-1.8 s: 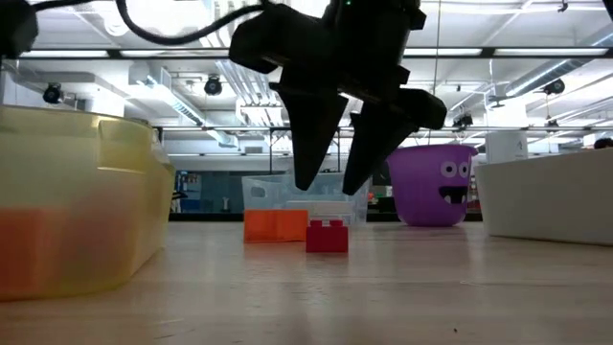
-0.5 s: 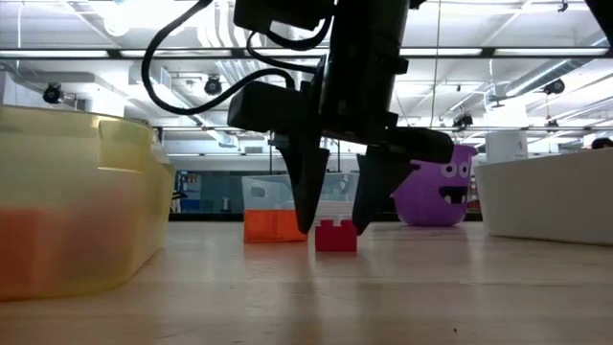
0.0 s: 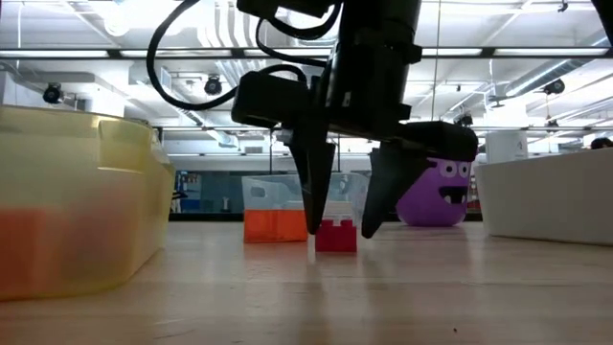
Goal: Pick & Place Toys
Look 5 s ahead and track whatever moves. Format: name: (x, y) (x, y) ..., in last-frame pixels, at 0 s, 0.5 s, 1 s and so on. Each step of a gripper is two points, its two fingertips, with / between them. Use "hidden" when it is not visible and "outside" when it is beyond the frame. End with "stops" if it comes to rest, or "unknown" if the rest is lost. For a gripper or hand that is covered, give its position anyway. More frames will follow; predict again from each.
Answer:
red toy brick: (336, 237) (324, 236) (325, 236) (323, 236) (318, 213) (263, 68) hidden hidden hidden hidden hidden
robot's right gripper: (314, 230)/(363, 234) (314, 248)/(344, 250) (304, 262)/(351, 264) (314, 260)/(340, 259) (310, 216)/(333, 216) (271, 118)/(290, 122) outside outside outside outside outside

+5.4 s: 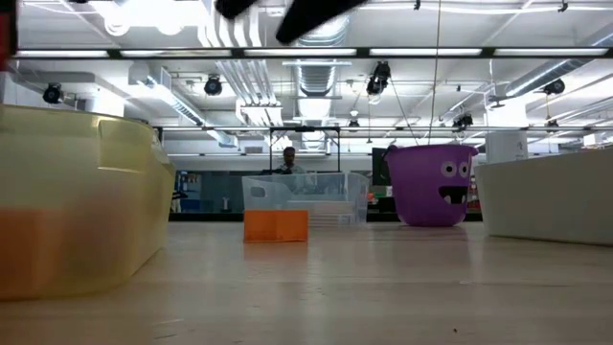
robot's right gripper: (223, 5)/(277, 32) (272, 111)/(312, 108) (266, 96)/(302, 95) (264, 95)/(299, 93) (265, 96)/(299, 94) (265, 96)/(299, 94) (265, 95)/(299, 93) (270, 99)/(300, 98) (275, 156)/(294, 135) (294, 223)/(296, 196) (279, 225)/(283, 210)

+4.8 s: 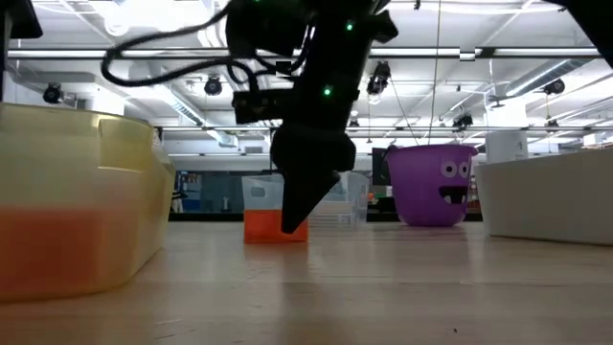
orange toy block: (276, 226) (272, 226) (255, 226) (239, 225) (243, 184) (247, 143) (238, 57) hidden hidden hidden hidden
robot's left gripper: outside outside outside outside outside outside (56, 55)/(44, 10) outside outside outside outside
robot's right gripper: (287, 228)/(291, 208) (289, 233)/(291, 223) (277, 230)/(278, 226) (277, 229)/(277, 229) (277, 207)/(277, 207) (283, 149)/(283, 149) (277, 77)/(277, 77) (258, 23)/(258, 24) outside outside outside

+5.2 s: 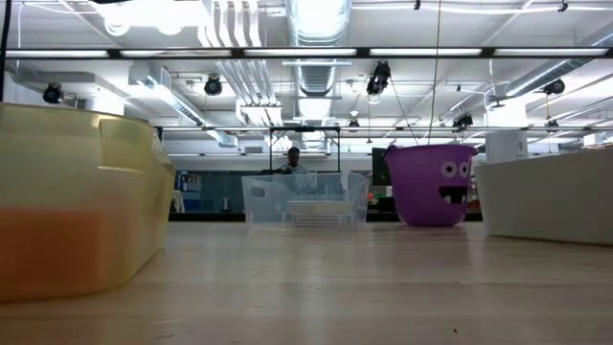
robot's left gripper: outside outside outside (34, 74)/(35, 53) outside outside outside outside outside outside outside
robot's right gripper: outside outside outside outside (353, 20)/(377, 41) (366, 41)/(385, 56) stops

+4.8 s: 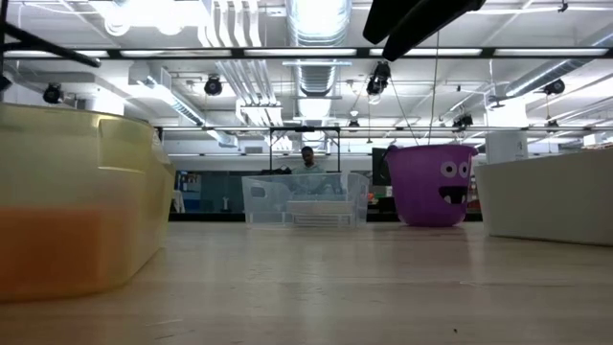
translucent yellow bin: (82, 201) (84, 201) (91, 201) (96, 201) stops
robot's left gripper: outside outside outside outside outside outside outside (89, 9)/outside outside outside (192, 48)/(161, 8)
robot's right gripper: (370, 45)/(387, 61) (366, 41)/(383, 58) (367, 40)/(382, 58) (371, 35)/(384, 56) (373, 34)/(385, 55) (373, 34)/(385, 55) (364, 20)/(381, 46) outside outside outside (467, 19)/(467, 19)

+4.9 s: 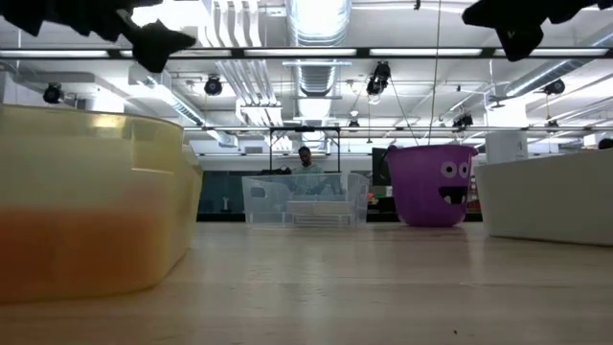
robot's left gripper: (192, 36)/outside (192, 47)/(163, 9) (189, 60)/(162, 27) (169, 88)/(139, 55) (162, 114)/(131, 86) (162, 115)/(131, 90) stops
robot's right gripper: (459, 18)/(459, 19) outside (493, 18)/(492, 19) (508, 45)/(507, 46) (507, 68)/(507, 68) (504, 76)/(504, 76) stops

